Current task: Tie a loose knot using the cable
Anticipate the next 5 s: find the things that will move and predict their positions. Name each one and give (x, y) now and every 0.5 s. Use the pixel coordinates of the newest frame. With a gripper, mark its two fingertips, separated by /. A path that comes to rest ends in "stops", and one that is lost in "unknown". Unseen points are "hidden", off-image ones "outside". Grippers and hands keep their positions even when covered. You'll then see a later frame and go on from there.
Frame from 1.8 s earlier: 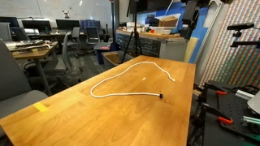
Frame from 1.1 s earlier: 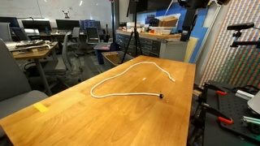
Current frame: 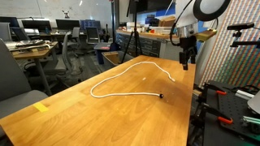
white cable with black tip: (130, 81) (130, 81) (130, 81) (130, 81) (130, 81) (130, 81) (130, 81) (129, 81) (126, 82) (125, 83) (125, 84)
gripper: (193, 64)/(186, 70) (192, 72)/(181, 76) (182, 69)/(170, 72) (183, 74)/(171, 78) (182, 75)/(169, 78) (178, 80)/(169, 81) (177, 81)/(175, 81) (171, 78)/(170, 78) (155, 67)/(153, 67) (147, 78)/(146, 79) (134, 78)/(132, 79)

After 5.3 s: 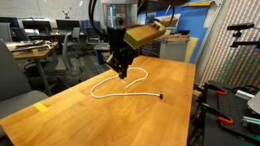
white cable with black tip: (124, 84) (124, 91) (124, 93) (124, 93) (124, 93) (124, 93) (124, 92) (124, 90) (127, 87) stops
gripper: (123, 76)/(121, 77) (127, 80)/(122, 85) (135, 79)/(127, 88) (152, 81)/(144, 93) (161, 86)/(154, 95) (161, 92)/(158, 97) (160, 95)/(159, 95) (152, 73)/(152, 73) (150, 42)/(149, 42) (144, 59)/(143, 59) (137, 62)/(137, 62)

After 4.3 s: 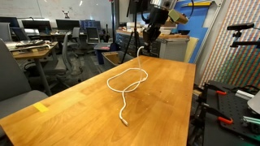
white cable with black tip: (128, 85) (128, 87) (127, 89) stops
gripper: (146, 49)/(145, 49) (139, 60)/(139, 61) (135, 70)/(135, 70) (133, 75)/(133, 76) (129, 74)/(129, 74) (130, 72)/(128, 75) (133, 55)/(127, 61) (136, 55)/(132, 61) (138, 68)/(133, 73) (137, 69)/(133, 74) (144, 64)/(141, 68)

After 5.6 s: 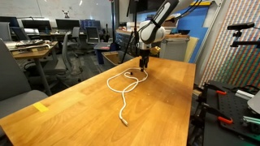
gripper: (146, 68)/(143, 72) (144, 71)/(141, 73) (142, 72)/(142, 72) (132, 66)/(132, 67) (126, 61)/(125, 62) (133, 63)/(129, 66) (141, 67)/(135, 70) (142, 71)/(137, 73) (141, 71)/(138, 72) (139, 71)/(138, 72) (138, 71)/(138, 71)

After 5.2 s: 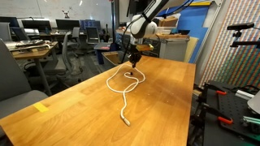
white cable with black tip: (126, 88) (119, 90) (114, 93) (114, 94) (114, 94) (114, 94) (114, 94) (114, 93) (115, 88) (118, 78) (120, 67)
gripper: (134, 67)/(134, 67) (116, 59)/(116, 59) (114, 75)/(111, 76) (126, 65)/(121, 68) (131, 62)/(126, 67) (132, 65)/(129, 70) (134, 71)/(131, 75) (133, 73)/(132, 75) (129, 68)/(129, 68) (128, 41)/(127, 41) (137, 13)/(136, 13)

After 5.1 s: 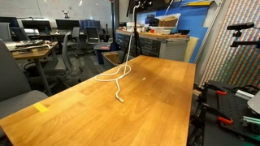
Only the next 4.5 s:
white cable with black tip: (121, 64) (123, 67) (123, 73) (124, 73) (125, 75) stops
gripper: (139, 10)/(138, 9) (139, 25)/(138, 24) (143, 48)/(142, 48) (151, 48)/(150, 48) (152, 49)/(148, 51) (145, 53)/(141, 56) (133, 70)/(126, 71) (137, 72)/(129, 75) (132, 72)/(123, 76) (125, 76)/(116, 80)

